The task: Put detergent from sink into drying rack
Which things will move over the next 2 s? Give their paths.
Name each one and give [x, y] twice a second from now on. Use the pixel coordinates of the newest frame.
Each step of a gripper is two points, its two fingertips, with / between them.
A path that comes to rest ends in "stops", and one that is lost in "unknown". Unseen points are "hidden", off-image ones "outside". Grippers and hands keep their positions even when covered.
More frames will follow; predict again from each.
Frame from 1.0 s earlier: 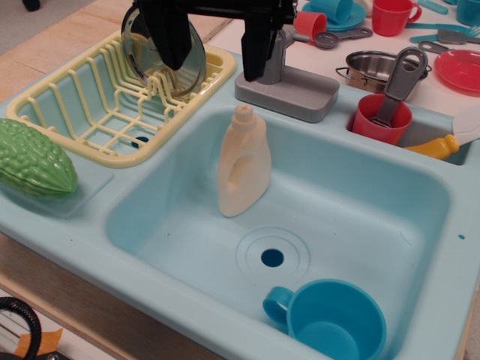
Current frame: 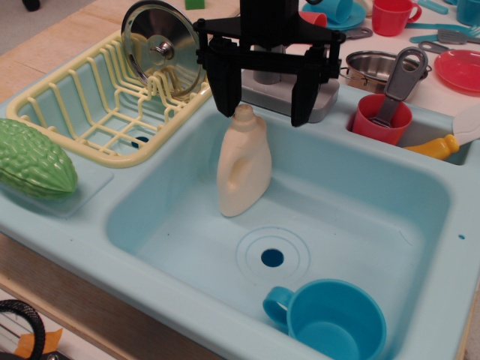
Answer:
cream detergent bottle: [245, 164] [246, 164] [244, 172] [205, 87] [182, 36]
black robot gripper: [228, 116]/[297, 126] [222, 140]/[289, 145] [222, 164]/[267, 165] [183, 71]/[230, 74] [160, 16]/[207, 20]

